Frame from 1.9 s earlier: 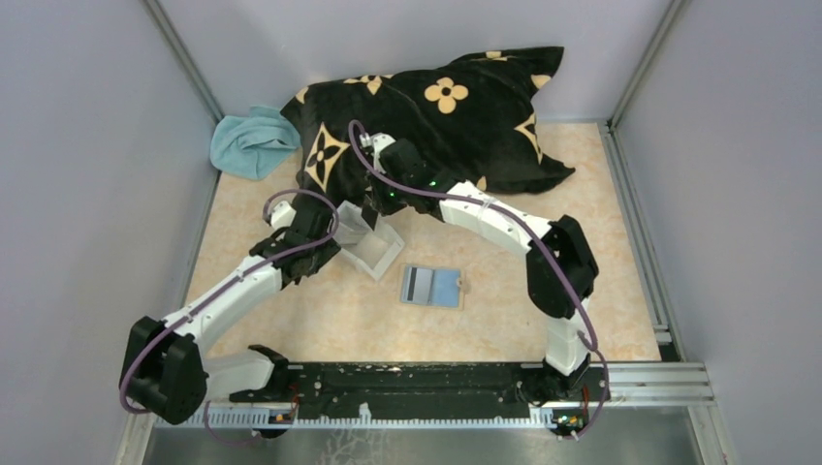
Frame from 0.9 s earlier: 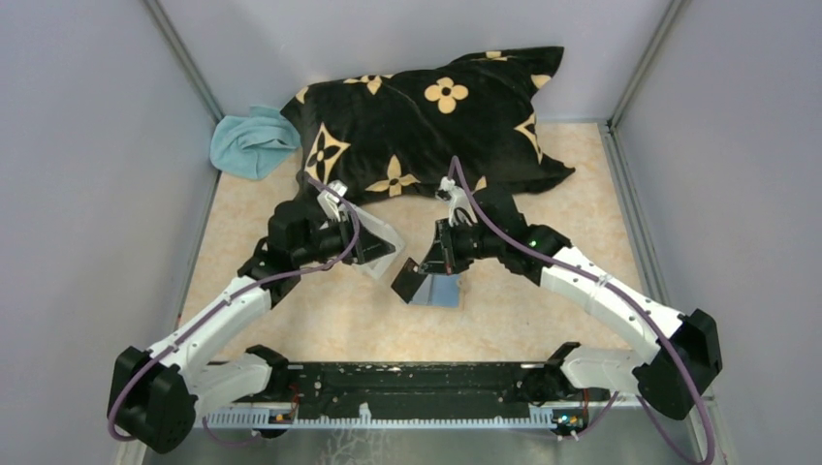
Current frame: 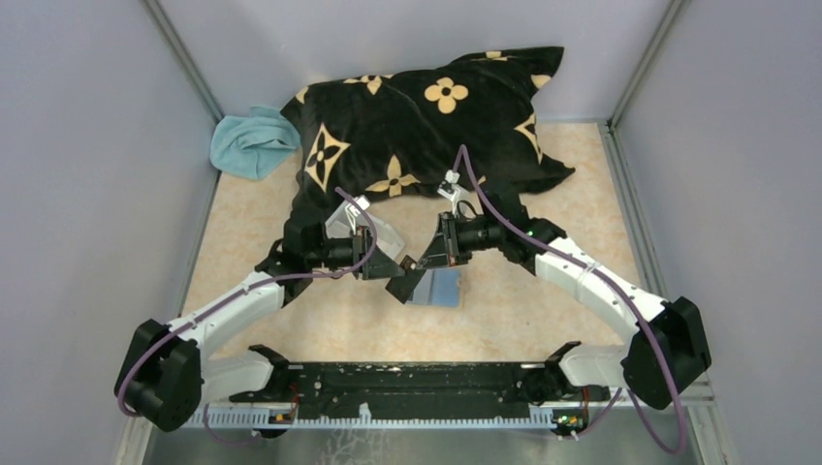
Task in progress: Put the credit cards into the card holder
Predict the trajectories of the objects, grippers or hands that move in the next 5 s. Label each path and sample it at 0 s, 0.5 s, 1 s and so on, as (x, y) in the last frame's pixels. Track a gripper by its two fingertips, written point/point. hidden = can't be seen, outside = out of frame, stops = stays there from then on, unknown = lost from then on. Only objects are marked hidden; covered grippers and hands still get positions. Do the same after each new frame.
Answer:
black credit card: (405, 280) (411, 280) (425, 291) (428, 282) (426, 280) (423, 280) stops
robot's left gripper: (403, 271)/(405, 272) (408, 273)/(408, 273) (423, 286)/(423, 286) (426, 276)/(426, 276) (425, 274)/(425, 274) (421, 274)/(421, 274) stops
robot's right gripper: (417, 265)/(417, 265) (421, 260)/(425, 260) (450, 258)/(454, 258) (461, 271)/(461, 271) (452, 279)/(452, 279) (446, 286)/(447, 286) stops

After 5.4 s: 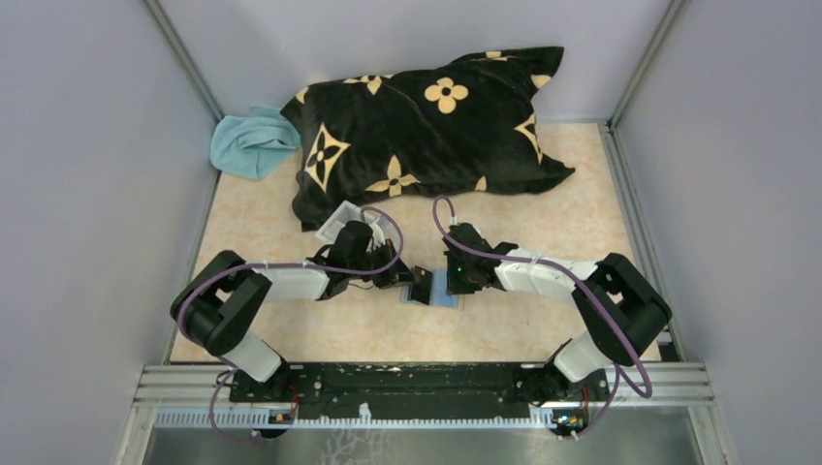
robot's left gripper: (419, 279)/(419, 279) (420, 282)/(420, 282) (420, 281)/(420, 281) (422, 280)/(422, 280) (422, 281)/(422, 281) (426, 282)/(426, 282) (427, 278)/(427, 278) (425, 276)/(425, 276) (427, 274)/(427, 274) (428, 278)/(428, 278) (435, 281)/(435, 281)

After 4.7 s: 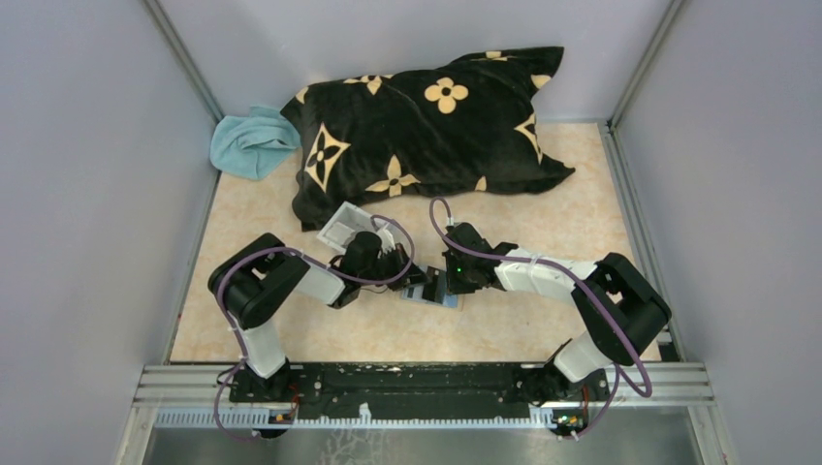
robot's left gripper: (432, 280)/(432, 280) (438, 281)/(438, 281) (441, 285)/(449, 283) (439, 285)/(453, 283) (427, 289)/(445, 287) (429, 290)/(447, 289) (433, 292)/(453, 291) (435, 294)/(455, 292) (433, 293)/(454, 292) (423, 287)/(445, 287) (426, 279)/(450, 279)
robot's right gripper: (448, 291)/(449, 291) (452, 290)/(453, 290) (463, 289)/(469, 289) (469, 293)/(476, 292) (470, 294)/(474, 294) (467, 295)/(470, 295) (464, 296)/(466, 296) (464, 297)/(466, 296) (473, 304)/(475, 304) (477, 310)/(479, 310) (465, 299)/(476, 298)

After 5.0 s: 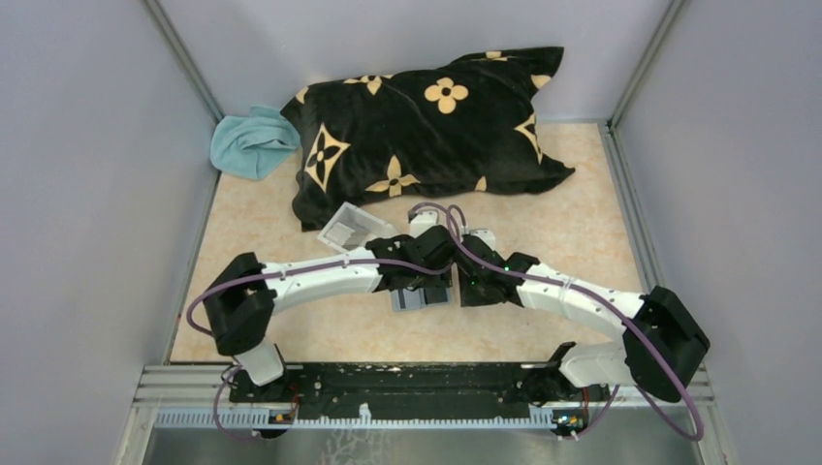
robot's left gripper: (425, 278)/(449, 279) (382, 321)/(407, 318) (365, 322)/(391, 315) (368, 311)/(392, 300) (379, 302)/(401, 290) (388, 296)/(410, 285) (395, 293)/(414, 284) (400, 294)/(418, 286) (399, 299)/(414, 291) (375, 310)/(387, 302) (368, 306)/(383, 298)
robot's right gripper: (464, 298)/(475, 297) (445, 269)/(459, 267) (446, 271)/(463, 269) (448, 286)/(466, 284) (444, 281)/(459, 280) (451, 280)/(455, 280) (451, 271)/(453, 271) (431, 266)/(434, 265) (418, 282)/(420, 282) (410, 291)/(414, 290) (395, 294)/(408, 290)

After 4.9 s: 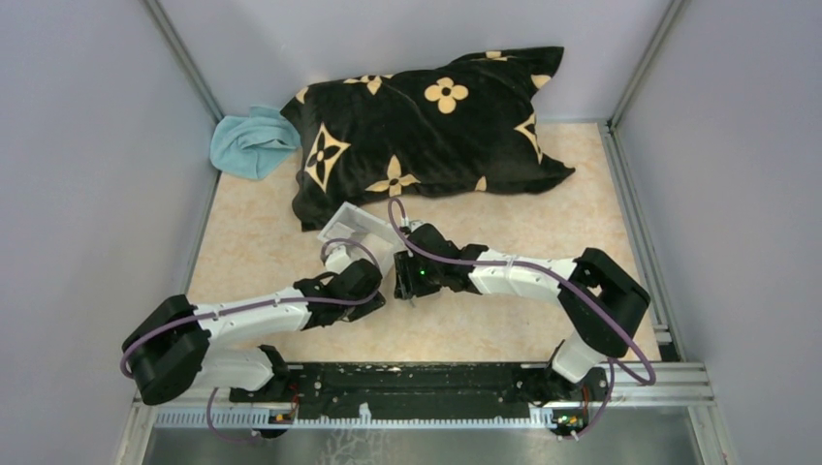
beige card holder with blue sleeves: (414, 284) (414, 284) (415, 284) (415, 285) (413, 286) (413, 287) (415, 289) (416, 290) (434, 255) (476, 252) (435, 280)
robot's left gripper: (369, 306)/(383, 299) (362, 303)/(378, 294) (355, 289)/(374, 277) (387, 273)/(406, 267) (411, 267)/(423, 266) (404, 285)/(410, 284) (404, 287)/(409, 286) (404, 287)/(411, 286) (402, 267)/(416, 263) (371, 280)/(384, 274) (360, 284)/(372, 276)
robot's right gripper: (395, 294)/(409, 291) (392, 297)/(408, 292) (385, 292)/(401, 286) (420, 278)/(438, 275) (426, 285)/(444, 284) (429, 288)/(446, 289) (420, 287)/(434, 290) (423, 292)/(424, 292) (441, 260)/(442, 260) (479, 246)/(481, 246) (445, 284)/(452, 279)

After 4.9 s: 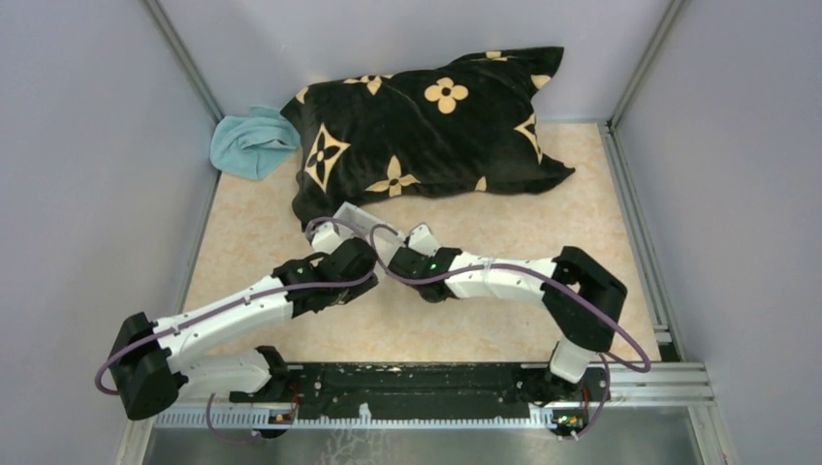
robot's left gripper: (362, 283)/(375, 276) (362, 276)/(374, 269) (386, 285)/(398, 282) (403, 280)/(415, 277) (407, 282)/(419, 279) (411, 281)/(422, 279) (414, 282)/(425, 280) stops
robot's right gripper: (453, 279)/(456, 276) (423, 289)/(446, 277) (452, 269)/(472, 265) (457, 267)/(472, 265) (461, 269)/(469, 268) (464, 270)/(468, 270) stops

